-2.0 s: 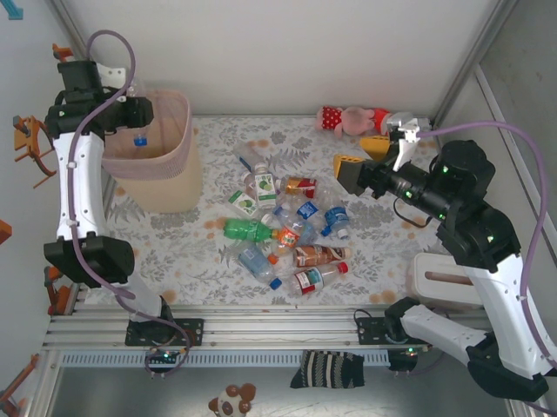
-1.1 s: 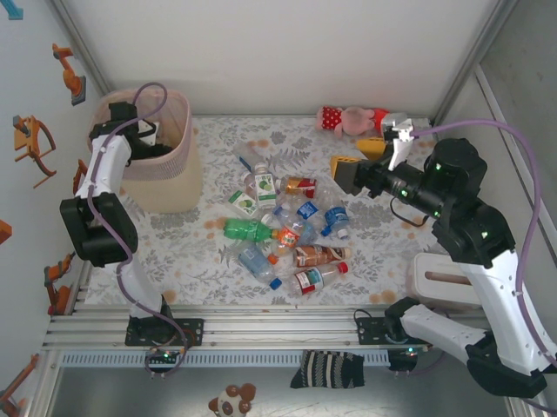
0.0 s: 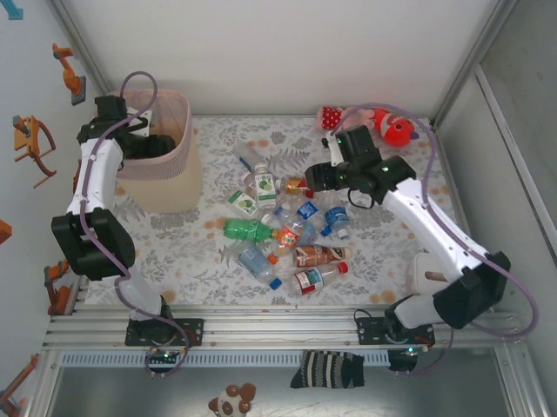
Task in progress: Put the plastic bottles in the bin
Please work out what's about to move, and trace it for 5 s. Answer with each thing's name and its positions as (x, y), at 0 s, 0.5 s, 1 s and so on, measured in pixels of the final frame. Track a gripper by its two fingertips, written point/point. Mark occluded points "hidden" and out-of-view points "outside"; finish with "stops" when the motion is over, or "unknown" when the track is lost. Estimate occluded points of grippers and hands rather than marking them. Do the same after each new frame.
blue-label bottle with white cap: (334, 213) (334, 213) (334, 213) (339, 208) (342, 202) (345, 193) (340, 178) (336, 163) (335, 160) (330, 158) (318, 152)
robot's left gripper: (154, 152)/(173, 151) (152, 153)/(171, 151) (153, 152)/(171, 150) (154, 151)/(172, 150) (150, 145)/(170, 143) (154, 116)/(175, 117) (227, 127)/(242, 139) (296, 147)/(302, 172) (338, 167)/(342, 191) (339, 168)/(342, 187) (328, 165)/(334, 183)
robot's right gripper: (311, 177)/(335, 173) (325, 197)/(345, 193) (320, 201)/(337, 197) (322, 202)/(336, 198) (329, 186)/(345, 182) (330, 173)/(346, 170) (333, 152)/(345, 146) (334, 143)/(342, 133) (334, 144)/(341, 133) (334, 145)/(341, 134) (338, 153)/(353, 137)

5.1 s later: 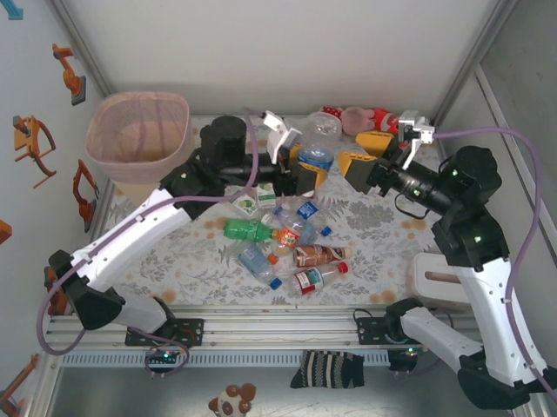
blue-label bottle with white cap: (316, 151) (225, 118) (147, 120) hidden hidden hidden hidden hidden hidden hidden hidden
robot's left gripper: (316, 158)/(324, 175) (216, 118)/(234, 126) (137, 118)/(159, 121) (113, 127)/(134, 130) (113, 144)/(133, 146) (123, 159)/(145, 162) (125, 157)/(148, 159) (127, 133)/(150, 132) (161, 111)/(183, 112) (227, 123)/(249, 128) (256, 158)/(279, 162)
robot's right gripper: (341, 154)/(357, 139) (349, 155)/(369, 141) (347, 159)/(368, 146) (345, 159)/(367, 146) (344, 158)/(365, 145) (343, 157)/(364, 145) (345, 159)/(366, 147) (348, 165)/(369, 155) (347, 172)/(369, 165) (349, 172)/(372, 165) (351, 175)/(374, 168)

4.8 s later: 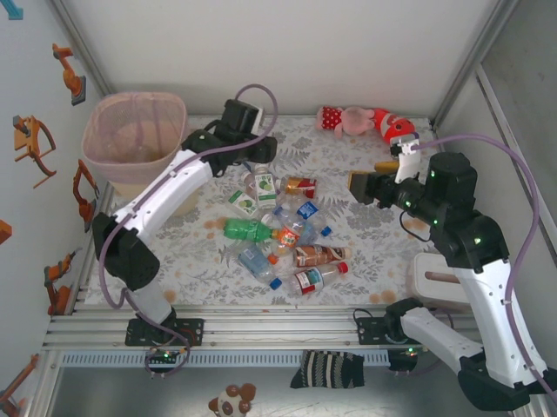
bottle with white and green label: (265, 186) (265, 186) (264, 187) (262, 187) (251, 167) (223, 146) (170, 121) (138, 106) hidden hidden hidden
robot's left gripper: (248, 142)/(270, 147) (252, 174)/(278, 175) (251, 185)/(276, 185) (254, 189)/(275, 189) (251, 180)/(271, 180) (225, 133)/(247, 134) (152, 100)/(179, 98) (140, 125)/(163, 120) (166, 159)/(184, 154) (165, 161)/(186, 155) (154, 144)/(177, 138)

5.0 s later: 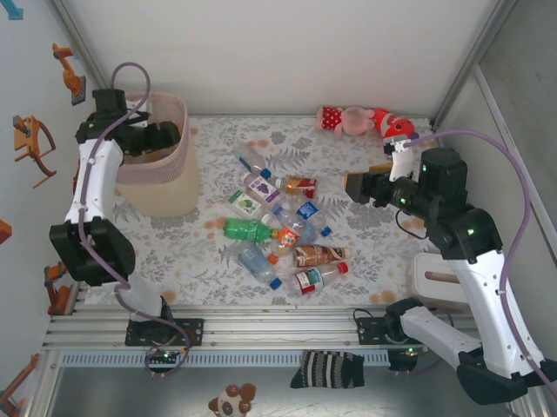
pale-blue-label bottle with blue cap: (256, 263) (256, 263) (256, 263) (256, 263) (256, 263) (256, 263) (255, 262) (249, 258) (228, 237) (194, 187) (160, 146)
robot's left gripper: (154, 143)/(177, 138) (164, 129)/(189, 126) (213, 181)/(238, 181) (224, 226)/(247, 218) (236, 253)/(257, 241) (238, 261)/(257, 247) (243, 263)/(258, 250) (236, 257)/(252, 246) (217, 227)/(234, 220) (177, 173)/(195, 168) (128, 125)/(146, 117)
robot's right gripper: (346, 176)/(369, 171) (347, 178)/(369, 173) (344, 185)/(367, 178) (345, 194)/(367, 187) (345, 197)/(367, 190) (345, 197)/(367, 190) (345, 197)/(367, 190) (345, 197)/(367, 190) (344, 196)/(366, 189) (344, 191)/(365, 185) (345, 188)/(367, 182)

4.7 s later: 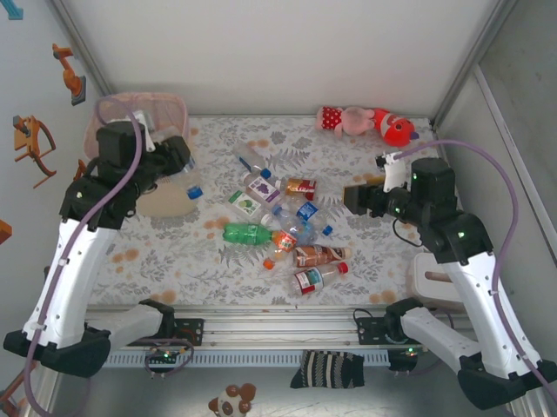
pale-blue-label bottle with blue cap: (179, 162) (148, 135) (122, 118) (123, 140) (133, 152) (149, 155) (151, 155) hidden (151, 155) stops
robot's left gripper: (162, 150)/(180, 144) (110, 109)/(126, 100) (108, 102)/(125, 99) (117, 131)/(135, 133) (125, 145)/(147, 146) (124, 137)/(150, 137) (139, 120)/(166, 122) (198, 144)/(221, 152) (262, 199)/(281, 211) (283, 220)/(301, 234) (286, 224)/(304, 238)
robot's right gripper: (344, 189)/(366, 183) (346, 187)/(367, 181) (348, 187)/(370, 181) (347, 186)/(369, 180) (345, 187)/(367, 182) (345, 186)/(367, 183) (345, 191)/(367, 190) (348, 196)/(370, 196) stops

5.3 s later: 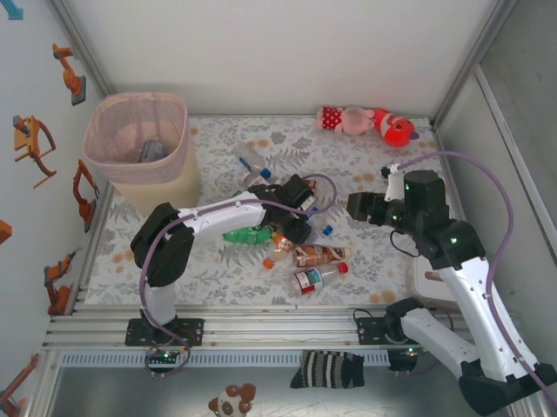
orange-label bottle with orange cap: (282, 243) (282, 240) (276, 211) (228, 155) (158, 120) (124, 103) (142, 110) (150, 117) (153, 130) (156, 143) (158, 149)
robot's left gripper: (288, 225)/(303, 236) (289, 221)/(303, 231) (275, 185)/(292, 193) (211, 134)/(228, 134) (109, 91)/(119, 79) (96, 105)/(98, 89) (130, 116)/(133, 100) (128, 115)/(130, 96) (123, 116)/(125, 93) (128, 100)/(134, 80) (186, 112)/(204, 109)

